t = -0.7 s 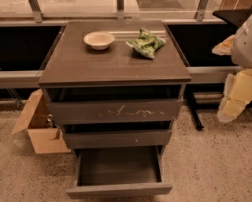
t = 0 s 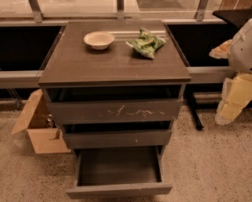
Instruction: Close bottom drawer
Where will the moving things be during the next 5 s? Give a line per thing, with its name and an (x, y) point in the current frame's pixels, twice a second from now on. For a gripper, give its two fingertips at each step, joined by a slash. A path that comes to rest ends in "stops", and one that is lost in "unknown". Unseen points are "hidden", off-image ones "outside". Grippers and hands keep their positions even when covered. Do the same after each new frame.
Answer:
robot gripper with yellow fingers: (210, 54)/(219, 122) (196, 74)/(206, 135) (181, 93)/(193, 148) (177, 99)/(191, 154) (166, 118)/(182, 169) (153, 136)/(170, 185) (148, 147)/(166, 193) (147, 154)/(166, 197) (146, 161)/(165, 200) (147, 171)/(163, 200) (149, 184)/(157, 198)

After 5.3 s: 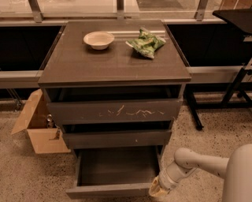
dark gray drawer: (119, 174) (119, 174) (119, 174) (119, 172) (119, 169) (119, 166) (119, 159) (119, 157) (118, 154) stops
robot gripper with yellow fingers: (150, 193)/(152, 195) (149, 195)/(151, 197) (148, 198)/(150, 200) (148, 196)/(152, 200) (148, 188)/(156, 200) (149, 180)/(161, 200) (149, 168)/(161, 199) (149, 163)/(159, 189) (149, 159)/(161, 186) (153, 158)/(165, 186) (156, 157)/(169, 186)

